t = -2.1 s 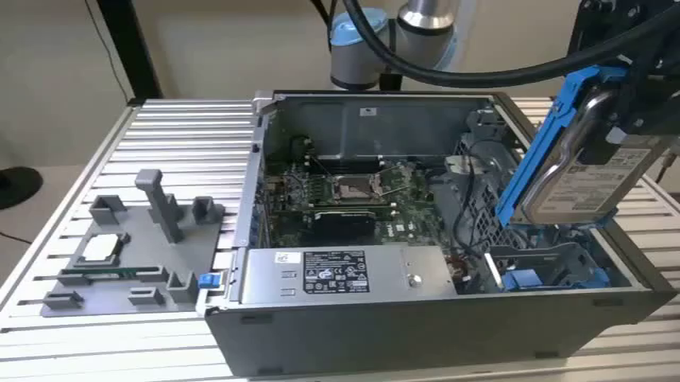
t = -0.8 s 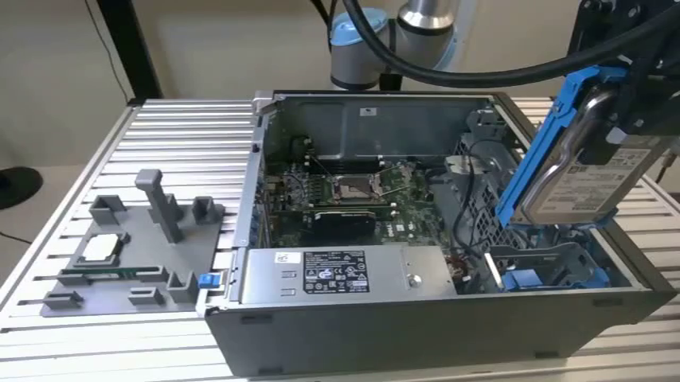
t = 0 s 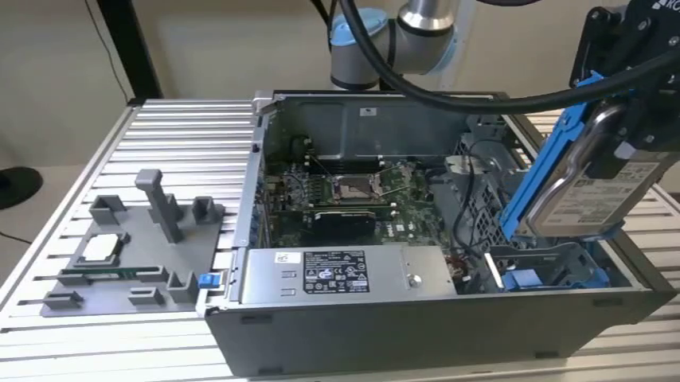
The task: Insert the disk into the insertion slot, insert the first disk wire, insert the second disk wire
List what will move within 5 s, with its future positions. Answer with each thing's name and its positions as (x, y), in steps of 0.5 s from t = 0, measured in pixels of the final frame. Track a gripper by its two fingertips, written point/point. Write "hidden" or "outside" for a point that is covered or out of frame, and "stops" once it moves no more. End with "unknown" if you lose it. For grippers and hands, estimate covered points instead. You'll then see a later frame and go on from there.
hard disk in blue caddy: (594, 166) (596, 174) (596, 181) (597, 186) (598, 189) (598, 191) (597, 193) (594, 196) (590, 200) (586, 203) (583, 207)
gripper: (584, 162)/(584, 162) (587, 171)/(587, 171) (587, 179)/(587, 179) (588, 185)/(588, 185) (589, 187)/(589, 187) (589, 187)/(589, 187) (588, 189)/(588, 189) (585, 194)/(585, 194) (581, 198)/(581, 198) (576, 198)/(576, 198) (574, 200)/(574, 200)

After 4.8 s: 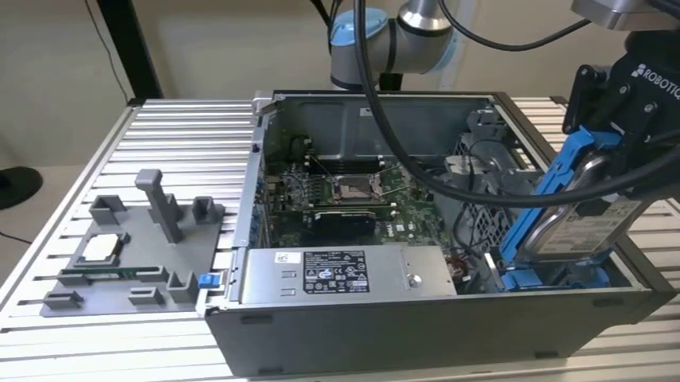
hard disk in blue caddy: (584, 205) (581, 210) (577, 216) (573, 222) (569, 227) (566, 231) (556, 244) (522, 289) stops
gripper: (575, 199)/(575, 199) (571, 202)/(571, 202) (567, 208)/(567, 208) (562, 214)/(562, 214) (557, 220)/(557, 220) (553, 225)/(553, 225) (552, 227)/(552, 227) (537, 188)/(585, 254) (537, 188)/(585, 254) (538, 186)/(586, 252) (544, 176)/(594, 242)

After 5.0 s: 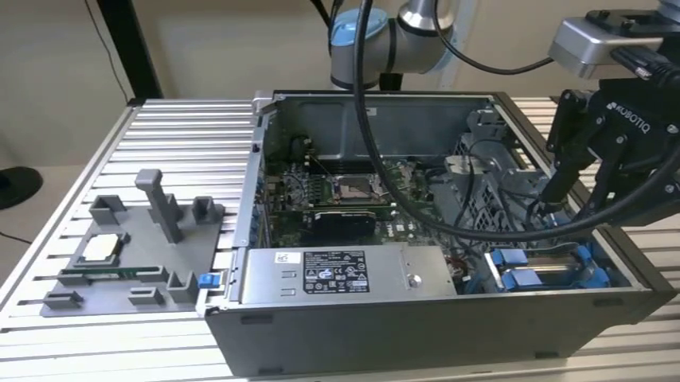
gripper: (544, 176)/(594, 242) (544, 172)/(593, 236) (545, 168)/(594, 231) (545, 167)/(594, 228) stops

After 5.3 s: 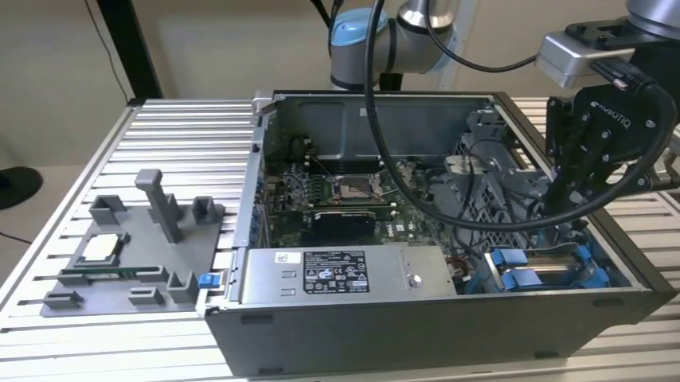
gripper: (555, 205)/(555, 205) (555, 205)/(555, 205) (555, 205)/(555, 205) (555, 205)/(555, 205) (555, 207)/(555, 207) (558, 212)/(558, 212) (560, 218)/(560, 218) (561, 220)/(561, 220) (560, 223)/(560, 223) stops

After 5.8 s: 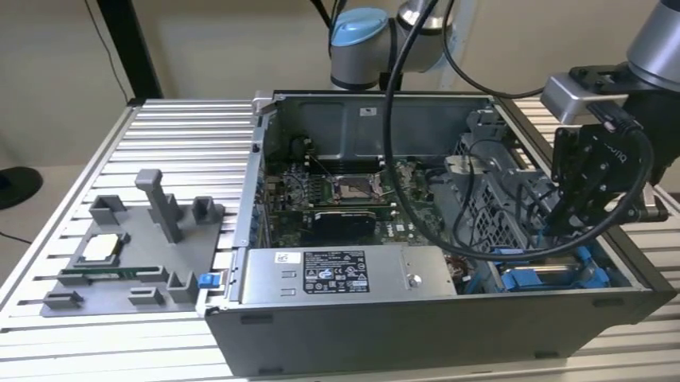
gripper: (557, 227)/(557, 227) (562, 228)/(562, 228) (563, 231)/(563, 231) (563, 234)/(563, 234) (565, 238)/(565, 238) (565, 240)/(565, 240) (564, 242)/(564, 242) (564, 244)/(564, 244) (563, 245)/(563, 245) (561, 247)/(561, 247) (558, 251)/(558, 251)

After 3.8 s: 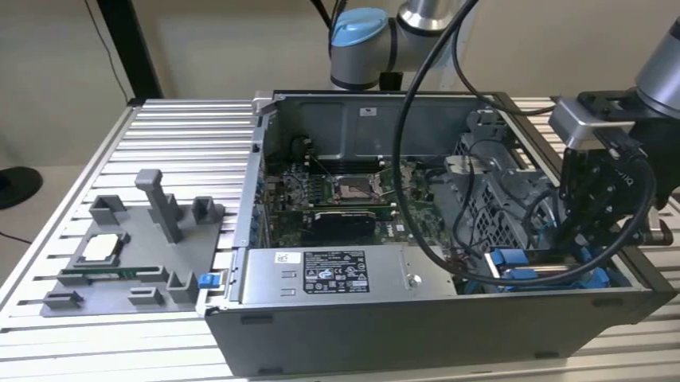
gripper: (564, 244)/(564, 244) (562, 246)/(562, 246) (560, 250)/(560, 250) (558, 251)/(558, 251) (546, 216)/(583, 278) (548, 213)/(587, 275) (553, 206)/(593, 268) (557, 200)/(598, 262) (560, 195)/(602, 257) (565, 193)/(609, 255) (574, 192)/(620, 254)

